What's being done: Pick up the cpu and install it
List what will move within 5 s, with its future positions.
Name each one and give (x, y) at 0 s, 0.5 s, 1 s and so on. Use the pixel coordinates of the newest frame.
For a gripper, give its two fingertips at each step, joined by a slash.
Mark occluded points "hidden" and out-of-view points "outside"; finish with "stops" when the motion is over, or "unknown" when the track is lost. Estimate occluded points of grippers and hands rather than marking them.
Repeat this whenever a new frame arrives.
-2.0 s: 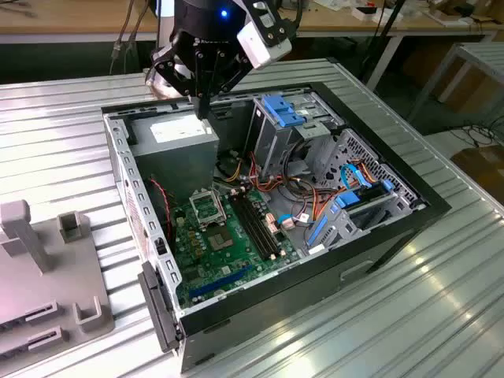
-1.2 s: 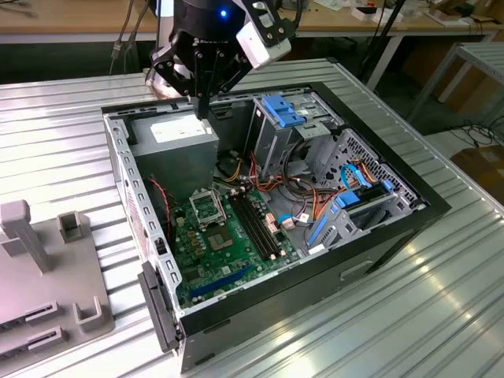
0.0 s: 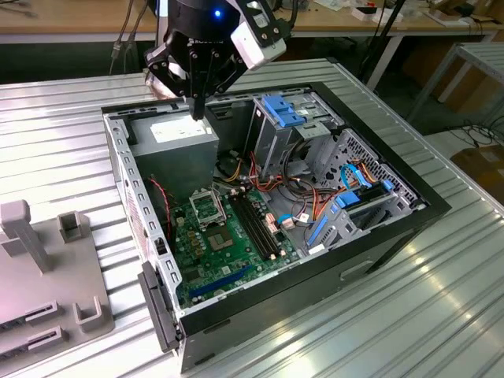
gripper: (196, 116)/(196, 116) (195, 116)/(195, 116) (194, 116)/(194, 116) (193, 116)/(193, 116) (192, 117)/(191, 117) (191, 117)/(191, 117) (189, 117)/(188, 117) (187, 117)/(187, 117) stops

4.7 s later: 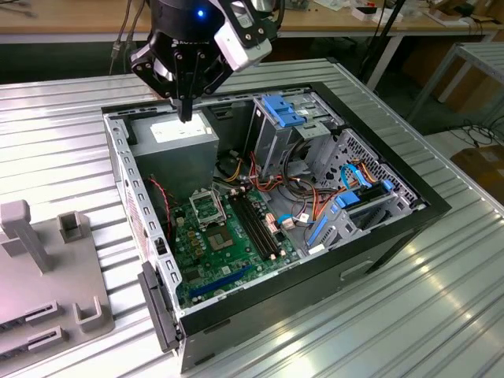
gripper: (185, 118)/(184, 118) (184, 118)/(183, 118) (183, 118)/(182, 118) (181, 118)/(181, 118) (180, 118)/(180, 118) (179, 119)/(179, 119) (178, 119)/(177, 119) (177, 119)/(176, 119) stops

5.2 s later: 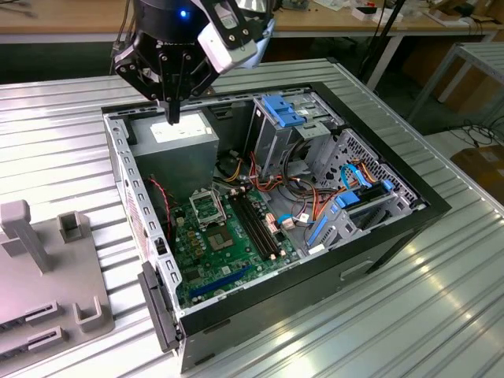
gripper: (173, 120)/(172, 120) (171, 120)/(171, 120) (170, 120)/(170, 120) (169, 120)/(168, 120) (167, 121)/(166, 121) (165, 121)/(165, 121) (164, 121)/(163, 121) (163, 121)/(162, 121) stops

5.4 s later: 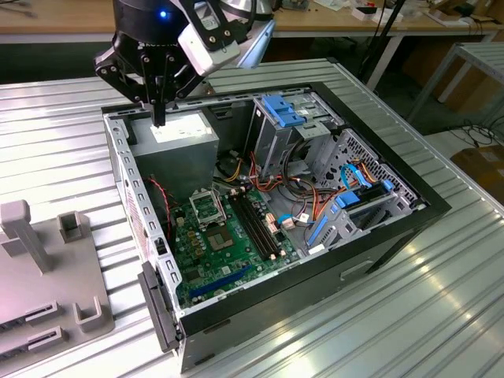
gripper: (159, 122)/(158, 122) (157, 122)/(157, 122) (156, 122)/(156, 123) (155, 123)/(154, 123) (153, 123)/(153, 123) (152, 123)/(151, 123) (150, 123)/(150, 124) (149, 124)/(148, 124) stops

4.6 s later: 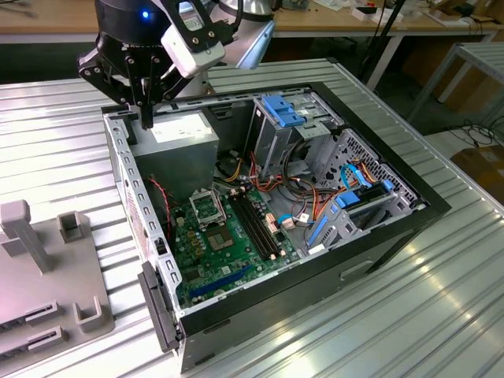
gripper: (146, 124)/(146, 124) (145, 124)/(144, 125) (142, 125)/(141, 125) (138, 125)/(138, 125) (135, 126)/(134, 126) (132, 126)/(132, 127) (130, 127)/(130, 127) (129, 127)/(128, 127) (127, 127)/(126, 127) stops

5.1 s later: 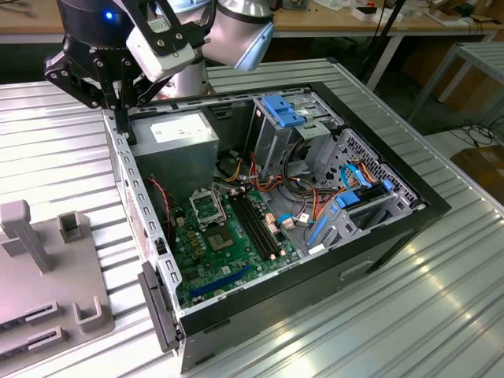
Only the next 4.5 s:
gripper: (123, 128)/(122, 128) (120, 129)/(120, 129) (118, 129)/(118, 129) (117, 129)/(116, 129) (117, 129)/(116, 129) (114, 130)/(113, 130) (110, 130)/(109, 130) (105, 131)/(104, 131) (101, 132)/(100, 132) (98, 132)/(97, 132)

